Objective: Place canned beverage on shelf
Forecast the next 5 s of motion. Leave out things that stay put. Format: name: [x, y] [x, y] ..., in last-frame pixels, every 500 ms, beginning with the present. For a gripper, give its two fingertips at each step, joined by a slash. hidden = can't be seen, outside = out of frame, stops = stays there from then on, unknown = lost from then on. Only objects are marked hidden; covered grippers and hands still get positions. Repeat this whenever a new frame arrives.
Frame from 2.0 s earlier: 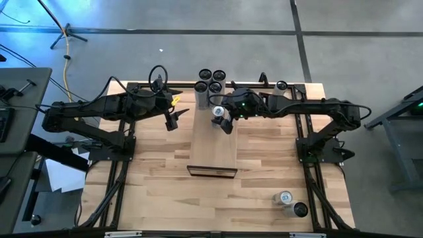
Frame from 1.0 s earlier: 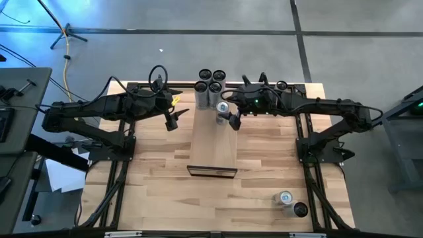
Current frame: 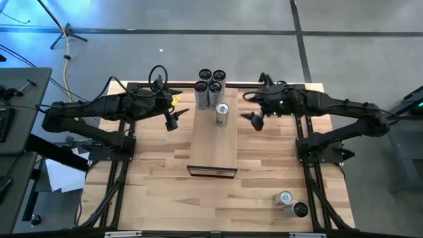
slim silver and blue can: [222, 114] [222, 114] [222, 114] [222, 114] [221, 114] [220, 114] [219, 114] [219, 114] [219, 114] [214, 113] [205, 110]
robot's right gripper: [240, 114]/[247, 101] [237, 132]/[242, 121] [236, 127]/[239, 114] [236, 125]/[236, 125] [229, 118]/[229, 118] [228, 117]/[228, 117] [225, 119]/[225, 119] [227, 113]/[227, 113] [227, 113]/[227, 113] [225, 112]/[225, 112] [212, 113]/[212, 113]

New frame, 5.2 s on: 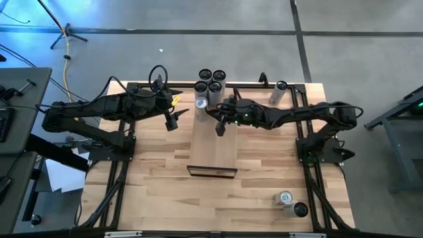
robot's left gripper: [183, 93]/[188, 108] [183, 93]/[188, 108] [183, 93]/[188, 108] [184, 91]/[189, 106] [189, 99]/[194, 112] [170, 106]/[173, 118] [172, 104]/[176, 115] stops
robot's right gripper: [208, 112]/[208, 112] [207, 109]/[207, 109] [215, 111]/[215, 111] [241, 109]/[241, 109] [246, 111]/[246, 111] [247, 107]/[247, 107] [246, 110]/[246, 110] [243, 127]/[243, 121] [238, 124]/[240, 113] [237, 109]/[241, 101] [237, 107]/[241, 102]

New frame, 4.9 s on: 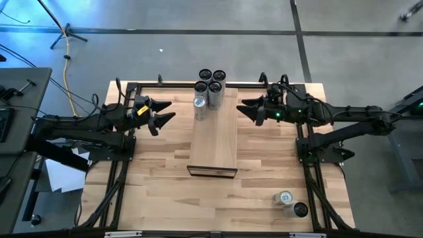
slim silver and blue can: [282, 198] [282, 198] [282, 198] [282, 198] [282, 198] [282, 198] [283, 198] [283, 198] [282, 201] [262, 189] [229, 151]
robot's right gripper: [237, 106]/[241, 101] [226, 123]/[231, 122] [255, 171]/[266, 164] [276, 192]/[289, 184] [278, 199]/[291, 192] [281, 203]/[293, 196] [279, 201]/[292, 195] [280, 201]/[291, 195] [283, 203]/[291, 197] [276, 199]/[280, 193] [237, 152]/[236, 146]

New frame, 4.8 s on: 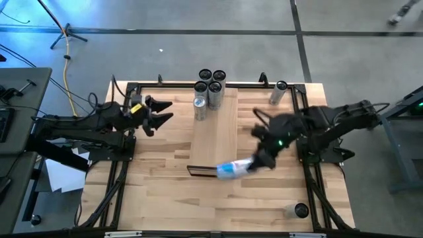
slim silver and blue can: [237, 169] [218, 124] [217, 118] [217, 118] [216, 123] [215, 126] [215, 127] [215, 127] [215, 125] [214, 123] [210, 113]
robot's left gripper: [173, 104]/[173, 114] [168, 100]/[165, 112] [186, 109]/[187, 123] [189, 110]/[190, 123] [192, 111]/[194, 126] [203, 114]/[203, 129] [209, 118]/[208, 134] [212, 119]/[211, 134] [213, 121]/[212, 128] [211, 118]/[211, 126] [204, 111]/[205, 119]
robot's right gripper: [249, 172]/[250, 166] [230, 132]/[230, 122] [228, 125]/[228, 113] [228, 126]/[229, 114] [227, 129]/[227, 118] [226, 132]/[226, 122] [227, 133]/[226, 122] [227, 133]/[226, 123] [227, 133]/[226, 121] [226, 130]/[227, 117] [238, 115]/[240, 102]

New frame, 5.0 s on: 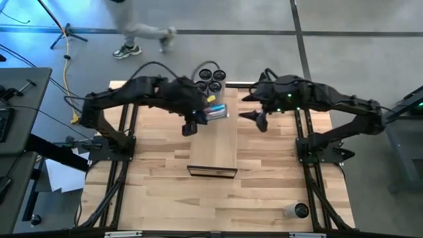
slim silver and blue can: [210, 113] [212, 118] [215, 127] [219, 130] [220, 132] [220, 132] [220, 132] [219, 132] [218, 133] [218, 133] [215, 134]
robot's left gripper: [204, 111]/[205, 119] [212, 117]/[212, 124] [214, 127]/[214, 134] [218, 130]/[219, 136] [219, 131]/[221, 137] [219, 131]/[221, 137] [219, 130]/[220, 137] [219, 130]/[220, 138] stops
robot's right gripper: [238, 115]/[240, 102] [247, 112]/[251, 99] [236, 121]/[240, 109] [231, 126]/[235, 116] [231, 130]/[235, 120] [237, 126]/[241, 118] [235, 124]/[235, 124] [232, 125]/[232, 125] stops

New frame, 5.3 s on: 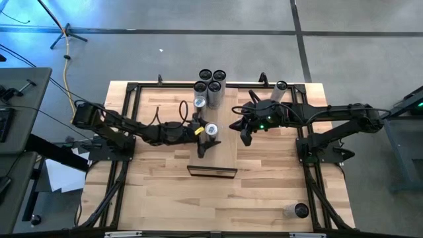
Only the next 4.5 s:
slim silver and blue can: [211, 135] [210, 134] [210, 134] [210, 134] [210, 134] [210, 134] [210, 134] [210, 132] [210, 127] [210, 122]
robot's left gripper: [217, 126]/[220, 141] [209, 124]/[212, 140] [195, 125]/[197, 140] [187, 126]/[189, 139] stops
robot's right gripper: [229, 127]/[229, 127] [229, 127]/[229, 127] [229, 130]/[229, 130] [227, 157]/[227, 157] [218, 151]/[218, 151] [212, 145]/[212, 145] [209, 144]/[209, 144] [208, 139]/[208, 139] [207, 133]/[207, 133] [207, 128]/[207, 128]

